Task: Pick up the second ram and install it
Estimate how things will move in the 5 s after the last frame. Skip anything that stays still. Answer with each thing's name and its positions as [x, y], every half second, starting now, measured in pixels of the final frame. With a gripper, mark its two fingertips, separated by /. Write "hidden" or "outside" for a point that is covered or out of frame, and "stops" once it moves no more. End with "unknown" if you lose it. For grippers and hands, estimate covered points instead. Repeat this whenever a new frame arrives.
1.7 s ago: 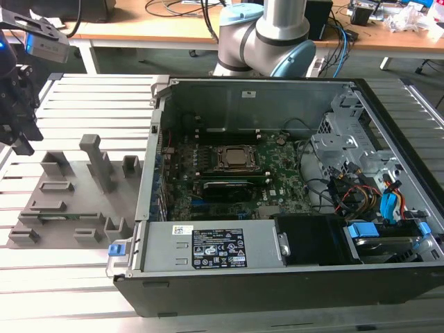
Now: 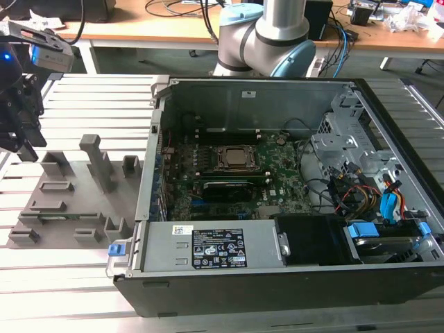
black two-finger gripper: [31, 161]/[41, 146] [33, 163]/[43, 149] [34, 165]/[44, 151] [36, 168]/[46, 154] [37, 169]/[47, 156] [39, 172]/[49, 158] [40, 173]/[50, 160] [42, 175]/[51, 162] [43, 178]/[53, 164] [45, 180]/[54, 166] [46, 182]/[55, 168]

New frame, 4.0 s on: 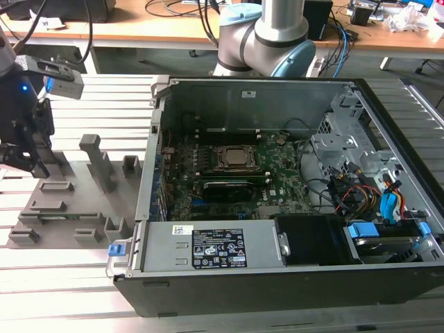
black two-finger gripper: [43, 178]/[53, 164] [45, 180]/[54, 166] [46, 182]/[55, 168] [47, 186]/[56, 171] [48, 189]/[57, 174] [47, 194]/[56, 179] [48, 196]/[57, 181] [49, 198]/[57, 183] [50, 199]/[58, 185] [51, 201]/[59, 187] [52, 203]/[60, 188]

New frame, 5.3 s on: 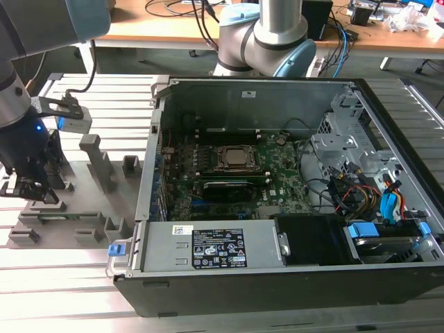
black two-finger gripper: [53, 203]/[61, 189] [54, 205]/[62, 190] [55, 207]/[63, 192] [57, 208]/[64, 194] [57, 210]/[65, 195] [58, 211]/[65, 197] [57, 220]/[64, 206] [59, 225]/[66, 211] [61, 223]/[65, 214] stops

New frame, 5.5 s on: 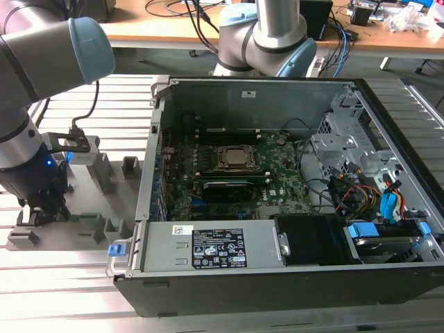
green RAM stick: [59, 219] [58, 217] [56, 215] [55, 213] [54, 212] [54, 210] [53, 209] [52, 208] [51, 206] [50, 204] [48, 202]
black two-finger gripper: [62, 221]/[63, 217] [60, 219]/[62, 215] [58, 217]/[60, 213] [57, 215]/[59, 212] [56, 214]/[58, 210] [55, 213]/[57, 209] [54, 211]/[56, 208] [53, 210]/[55, 206] [51, 208]/[53, 205] [50, 206]/[52, 203] [48, 204]/[50, 200]

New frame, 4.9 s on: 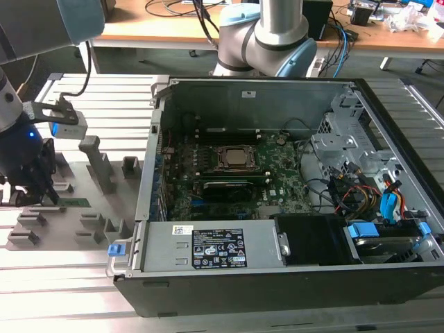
green RAM stick: [49, 203] [46, 197] [43, 193] [40, 189] [38, 187] [35, 184] [33, 180] [31, 176] [28, 173] [26, 169] [23, 165]
black two-finger gripper: [49, 205]/[51, 201] [45, 199]/[47, 196] [42, 195]/[44, 191] [39, 191]/[41, 188] [37, 189]/[39, 185] [34, 186]/[36, 182] [31, 182]/[34, 178] [28, 178]/[31, 175] [26, 175]/[28, 171] [23, 171]/[26, 167] [20, 167]/[23, 163]

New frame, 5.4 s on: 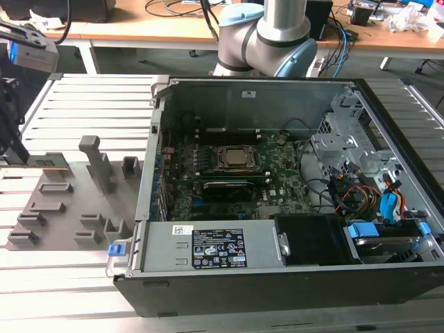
green RAM stick: [21, 162] [18, 158] [16, 155] [13, 150] [9, 144] [6, 138] [3, 132] [1, 126] [2, 120] [10, 118] [19, 116]
black two-finger gripper: [18, 164]/[21, 160] [15, 160]/[18, 157] [13, 157]/[15, 153] [10, 152]/[12, 149] [6, 146]/[9, 143] [3, 140]/[6, 137] [1, 137]/[3, 133] outside outside outside outside

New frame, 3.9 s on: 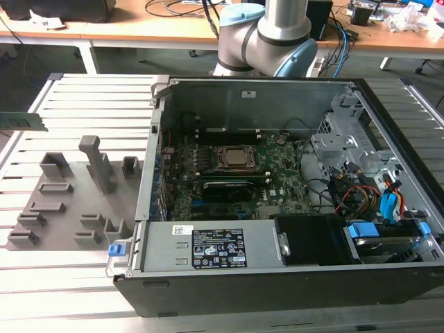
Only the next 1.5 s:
green RAM stick: [0, 121] [9, 119] [17, 117] [26, 115]

